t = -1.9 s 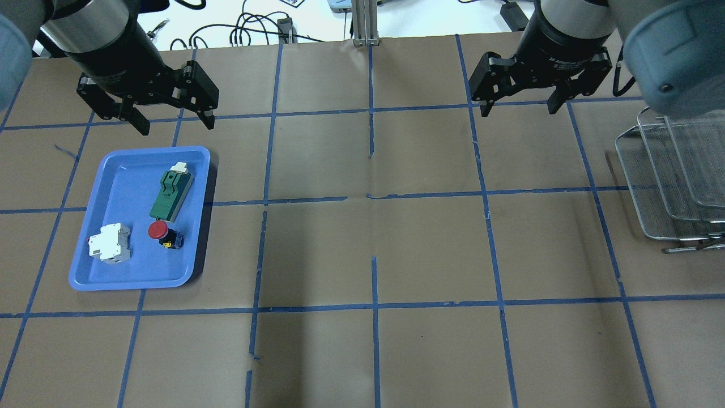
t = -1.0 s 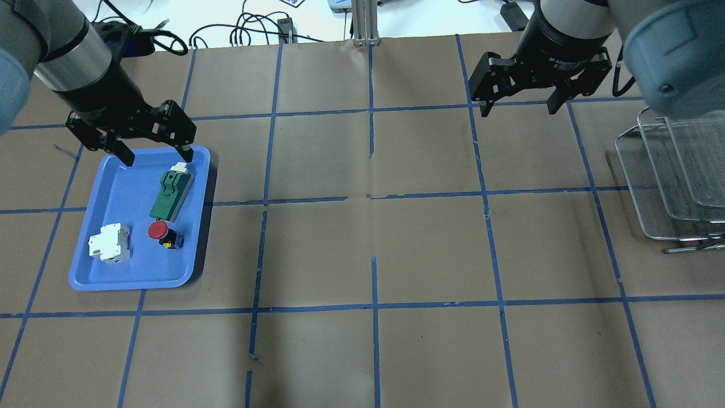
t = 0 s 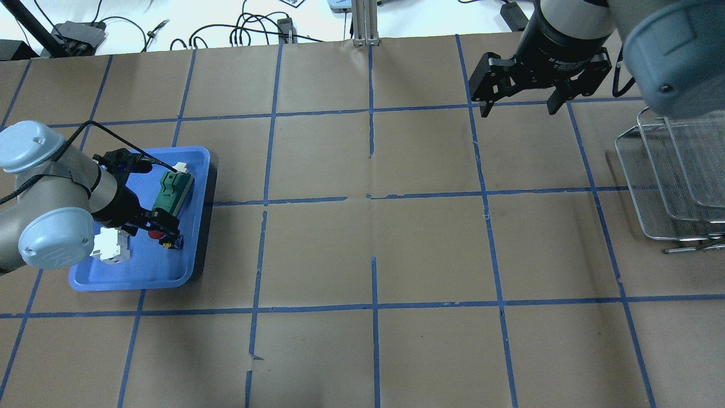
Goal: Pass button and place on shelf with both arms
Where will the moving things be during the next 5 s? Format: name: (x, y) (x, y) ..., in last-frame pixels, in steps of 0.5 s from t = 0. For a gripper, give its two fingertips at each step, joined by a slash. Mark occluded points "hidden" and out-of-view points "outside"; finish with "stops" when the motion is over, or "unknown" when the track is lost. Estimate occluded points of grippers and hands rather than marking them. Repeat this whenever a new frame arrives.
red push button switch: (165, 235) (165, 235) (165, 235) (158, 225) (191, 210) (258, 195) (319, 178) (364, 158) (393, 162) (408, 163) (408, 152)
robot's left gripper: (136, 231)/(175, 234) (145, 232)/(182, 234) (153, 232)/(178, 233) (152, 223)/(168, 223) (160, 212)/(176, 210) (256, 201)/(268, 195) (340, 167)/(344, 151) (373, 159)/(371, 141) (402, 169)/(402, 154) (406, 168)/(407, 153) (406, 156)/(406, 141)
robot's right gripper: (486, 112)/(548, 110) (486, 112)/(548, 110) (486, 112)/(547, 110) (486, 112)/(547, 110) (486, 112)/(548, 109) (489, 110)/(551, 108) (553, 90)/(617, 96) (619, 87)/(663, 115) (613, 72)/(627, 116) (592, 89)/(594, 137) (533, 122)/(538, 167)

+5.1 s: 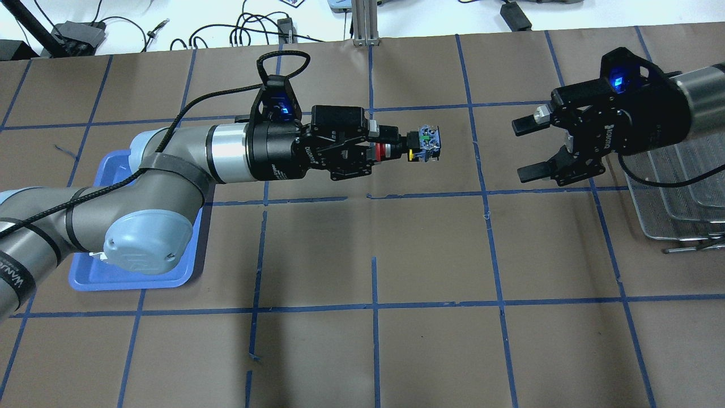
red push button switch: (408, 146) (409, 145) (410, 145) (410, 145) (410, 145) (410, 145) (409, 145) (412, 136) (467, 120) (576, 120) (684, 104)
robot's left gripper: (405, 151)/(406, 136) (406, 149)/(407, 134) (408, 149)/(408, 134) (408, 150)/(409, 135) (408, 149)/(409, 134) (408, 149)/(409, 134) (408, 150)/(408, 135) (405, 147)/(406, 123) (385, 135)/(386, 88) (309, 135)/(324, 96) (249, 145)/(285, 116)
robot's right gripper: (514, 130)/(520, 174) (459, 127)/(465, 174) (437, 124)/(443, 168) (433, 129)/(439, 167) (433, 128)/(438, 165) (430, 137)/(434, 163) (429, 143)/(432, 160) (432, 136)/(435, 153) (484, 108)/(487, 124) (590, 122)/(602, 125) (701, 99)/(719, 93)

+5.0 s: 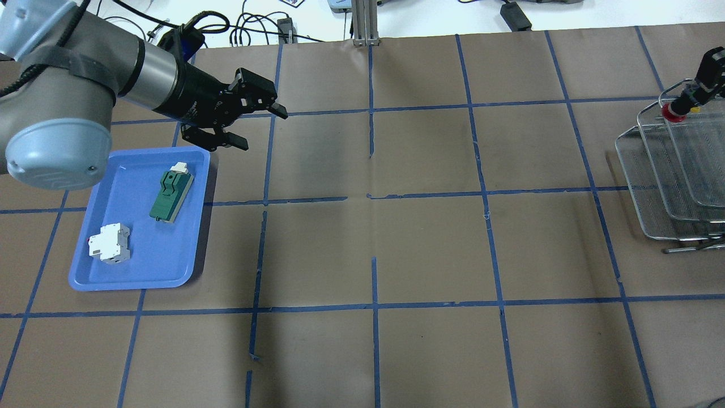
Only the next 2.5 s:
red push button switch: (684, 104) (712, 116) (715, 130) stops
robot's left gripper: (249, 145)/(285, 116) (180, 130)/(236, 117) (161, 130)/(221, 122) stops
robot's right gripper: (701, 99)/(719, 93) outside outside outside (656, 87)/(713, 73) (533, 88)/(596, 80)

